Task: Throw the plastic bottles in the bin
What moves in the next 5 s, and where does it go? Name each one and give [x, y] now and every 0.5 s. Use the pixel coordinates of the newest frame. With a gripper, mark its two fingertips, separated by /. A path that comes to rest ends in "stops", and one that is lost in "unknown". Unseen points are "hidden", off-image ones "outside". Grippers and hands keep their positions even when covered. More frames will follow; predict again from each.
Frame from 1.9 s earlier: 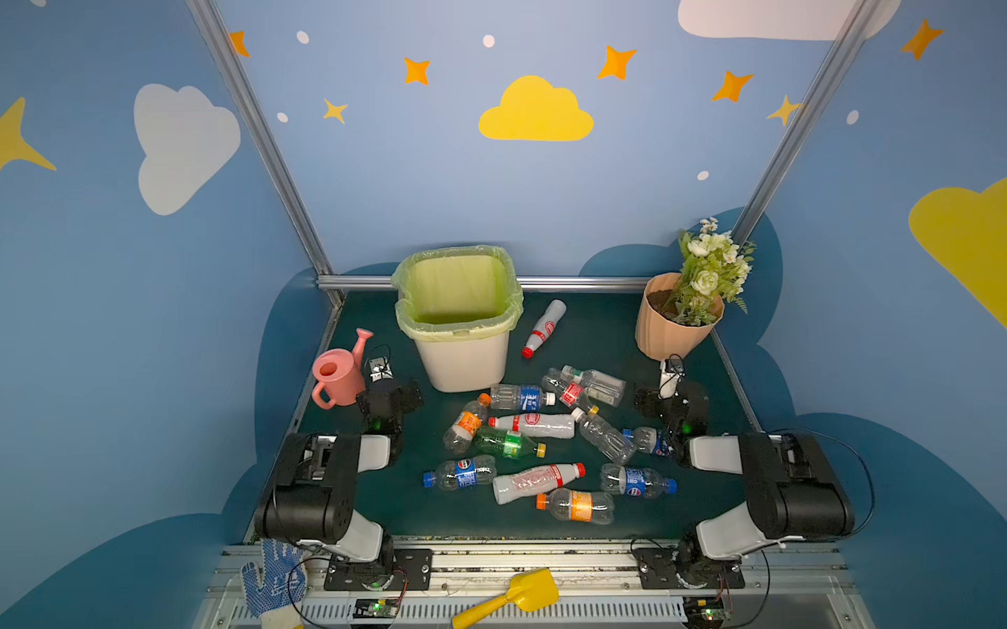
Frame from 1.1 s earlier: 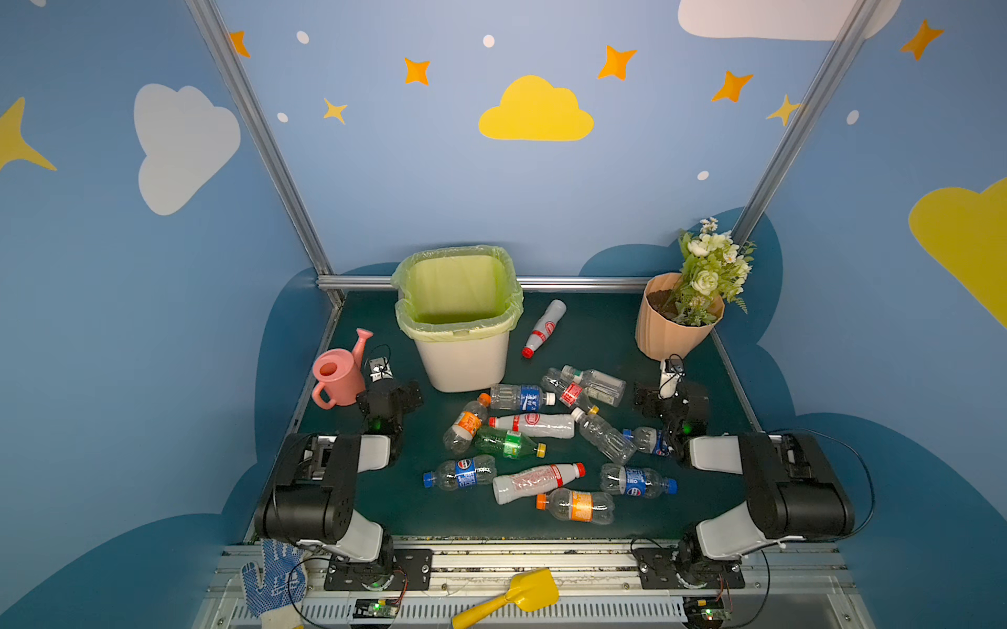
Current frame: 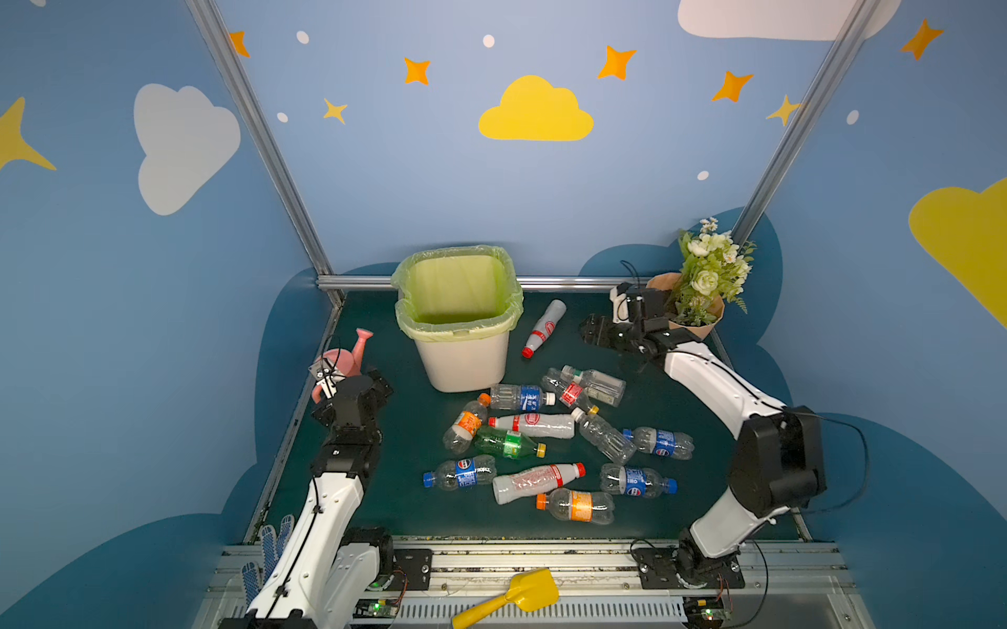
white bottle with red cap: [544, 327] [544, 327] [544, 327] [551, 328] [562, 321] [589, 270] [601, 217] [500, 278] [439, 314] hidden hidden
left gripper: [334, 374]/[381, 373] [330, 382]/[378, 381] [330, 382]/[378, 381] [332, 382]/[379, 381] [331, 383]/[380, 382] [327, 388]/[378, 387] [327, 383]/[378, 381] [324, 362]/[378, 358] [326, 343]/[383, 339] [385, 357]/[434, 354] [491, 421]/[518, 414]
right gripper: [581, 332]/[596, 314] [546, 332]/[565, 314] [538, 330]/[559, 316] [544, 330]/[562, 324] [553, 324]/[571, 321] [575, 280]/[596, 277] [582, 227]/[608, 235] [505, 248]/[527, 268] [501, 246]/[531, 255] [589, 258]/[622, 259] [641, 330]/[652, 360]

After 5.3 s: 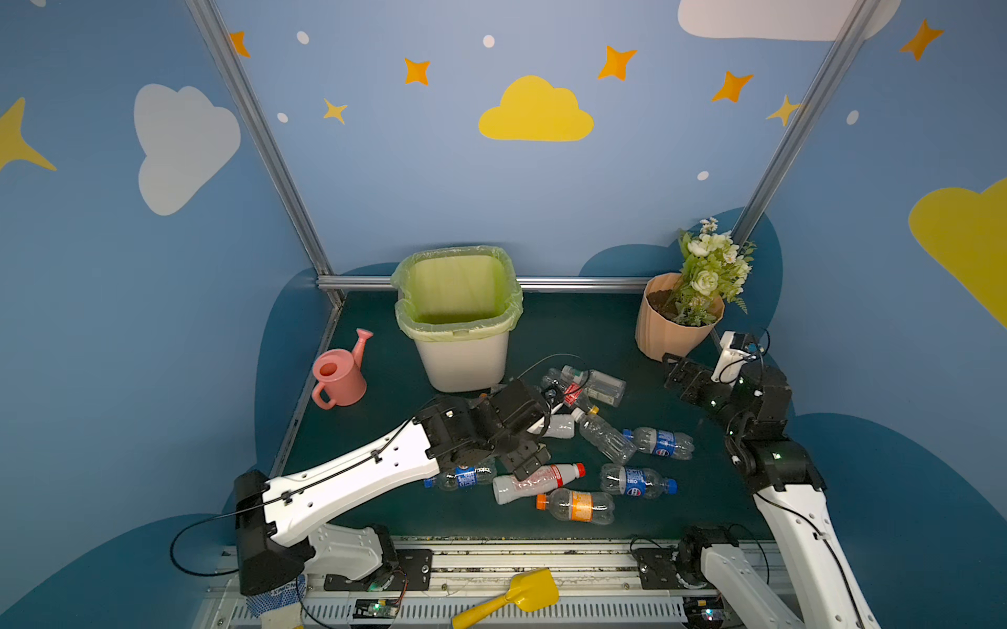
white bottle with red cap: [537, 481] [537, 481] [537, 481] [537, 481] [537, 481] [537, 482] [539, 483] [540, 481] [548, 455] [535, 356] hidden
left gripper: [521, 476]/[541, 456] [530, 492]/[537, 463] [535, 497]/[530, 467] [534, 500]/[527, 468] [532, 499]/[525, 469] [530, 498]/[524, 471] [530, 498]/[524, 473] [530, 497]/[524, 472] [538, 477]/[526, 452] [515, 378]/[527, 377] [482, 313]/[515, 319]
right gripper: [664, 357]/[669, 384] [673, 362]/[668, 389] [680, 366]/[667, 392] stops

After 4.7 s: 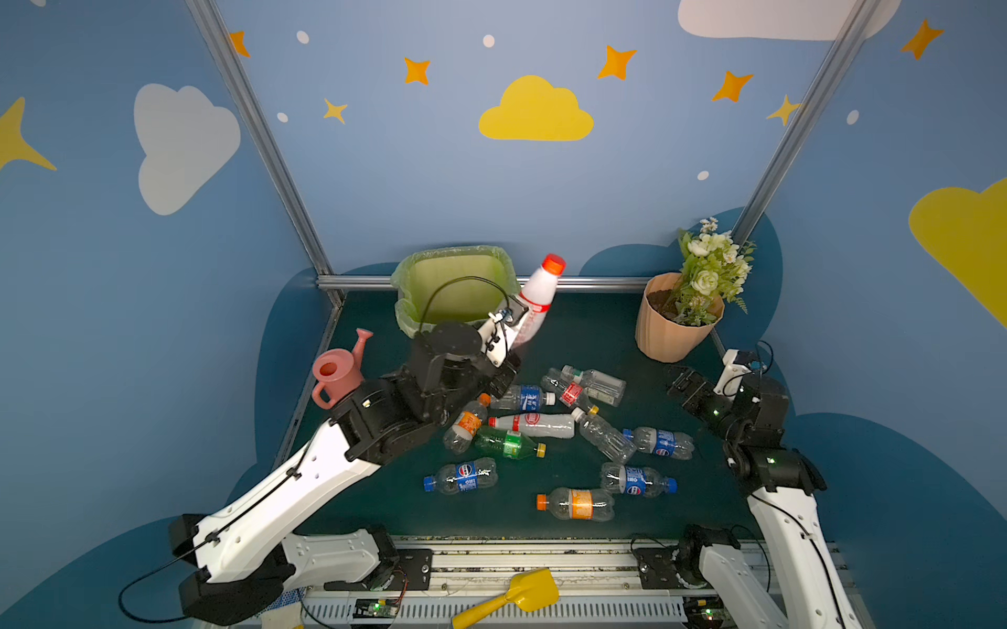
white bottle with red cap: [527, 313] hidden hidden hidden [464, 327] stops
clear bottle with blue cap: [659, 443] [659, 443] [659, 443] [659, 443] [659, 443] [659, 441] [658, 439] [657, 433] [660, 410] [676, 331] [642, 232]
left gripper: [502, 333]/[527, 344] [472, 303]/[509, 307] [448, 287]/[494, 287] [430, 294]/[480, 294] [412, 300]/[467, 300] [412, 298]/[467, 297] [412, 296]/[466, 293] [406, 292]/[460, 289] [392, 283]/[445, 278] [381, 266]/[434, 259] [352, 297]/[401, 287]
right gripper: [683, 370]/[666, 393] [688, 368]/[669, 391] [687, 375]/[675, 400] [678, 395]/[682, 425] [669, 415]/[689, 450] [663, 413]/[685, 450] [658, 412]/[681, 450] [658, 410]/[677, 443] [664, 394]/[680, 419] [679, 317]/[693, 341] [641, 221]/[651, 249]

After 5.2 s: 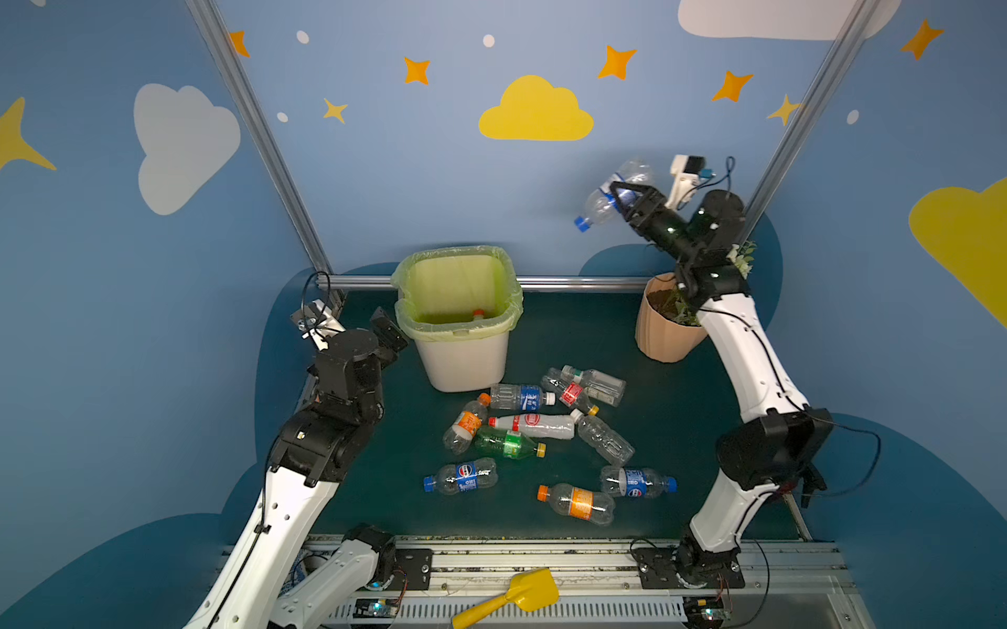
clear bottle with blue cap: [617, 193] [436, 318] hidden hidden hidden hidden hidden hidden hidden hidden hidden
white bottle with red cap: [533, 426] [533, 426] [533, 426] [533, 426] [533, 426] [533, 426] [533, 426] [531, 423] [528, 416] [537, 384] [556, 293]
left gripper: [337, 319]/[382, 308] [356, 337]/[398, 329] [359, 356]/[402, 348] [374, 373]/[413, 365] [383, 379]/[420, 371] [383, 382]/[420, 374] [383, 384]/[419, 376] [380, 384]/[417, 377] [375, 385]/[413, 379] [373, 388]/[411, 383] [381, 391]/[418, 387]
right gripper: [614, 184]/[623, 214] [485, 266]/[508, 286] [545, 310]/[566, 334] [563, 383]/[570, 406] [560, 404]/[559, 428] [554, 408]/[553, 433] [551, 413]/[549, 437] [552, 414]/[549, 437] [551, 411]/[548, 433] [561, 385]/[554, 407] [560, 311]/[571, 320]

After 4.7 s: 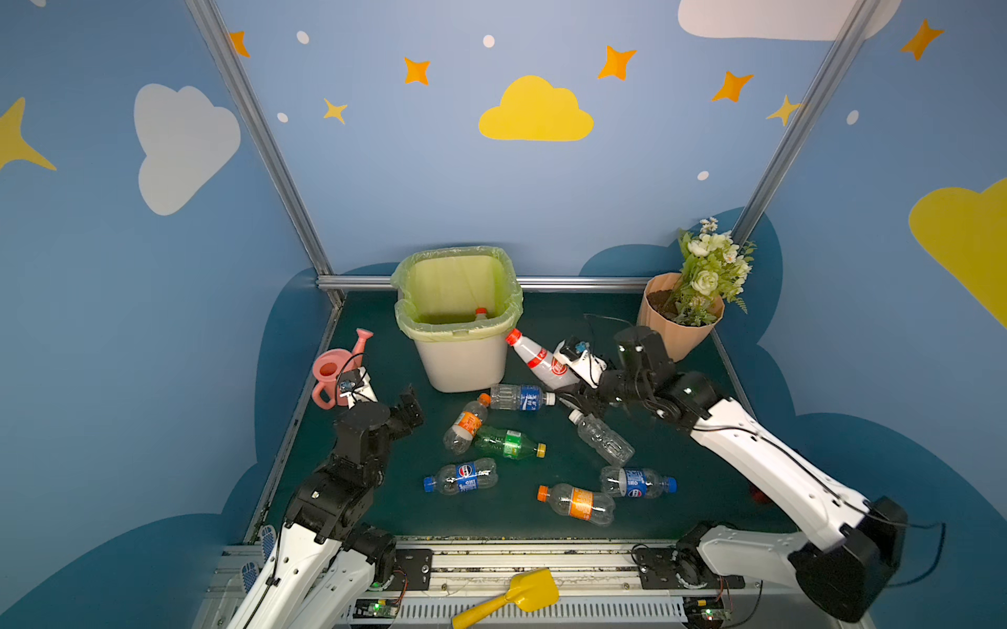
white bottle with red cap: [544, 363] [563, 245] [470, 280] [470, 324] hidden hidden hidden hidden hidden hidden hidden
left gripper: [373, 390]/[411, 385] [387, 392]/[424, 389] [393, 393]/[431, 390] [385, 395]/[423, 392] [444, 414]/[477, 412] [488, 406]/[509, 424] [516, 399]/[528, 430] [517, 395]/[526, 428] [516, 392]/[524, 424] stops
right gripper: [568, 368]/[559, 393] [554, 274]/[579, 272] [466, 283]/[486, 270] [559, 248]/[599, 215] [599, 357]/[604, 385] [616, 368]/[617, 394] [629, 374]/[627, 399] [634, 374]/[632, 399] [636, 375]/[633, 399] [640, 377]/[637, 402] [645, 381]/[642, 406]

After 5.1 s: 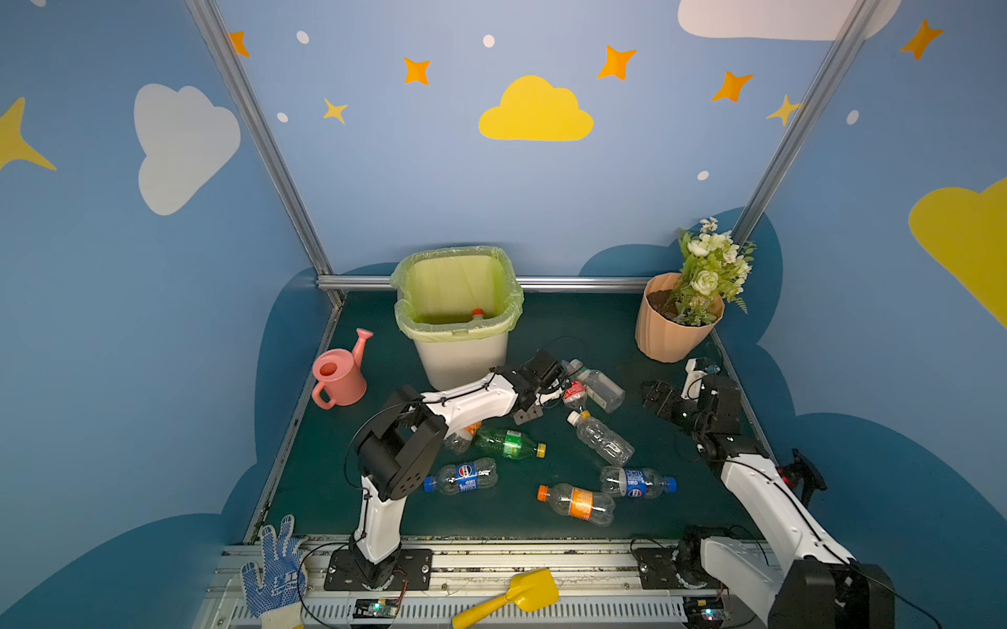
blue-label bottle with white cap: [524, 404] [527, 409] [527, 409] [527, 409] [529, 406] [541, 387] [520, 310] [452, 257] [454, 308] [455, 318] [455, 318]
left gripper: [519, 388]/[527, 420] [518, 387]/[526, 418] [516, 388]/[523, 419] [518, 393]/[524, 421] [518, 395]/[524, 418] [524, 381]/[533, 403] [496, 317]/[520, 332] [425, 257]/[467, 264] [385, 252]/[450, 261] [346, 313]/[410, 311] [326, 358]/[385, 352]
right gripper: [645, 381]/[642, 406] [645, 382]/[642, 406] [646, 382]/[643, 407] [647, 382]/[644, 407] [647, 382]/[644, 407] [647, 381]/[644, 406] [642, 375]/[642, 400] [639, 369]/[642, 394] [635, 352]/[637, 378] [609, 358]/[613, 383] [589, 371]/[600, 395]

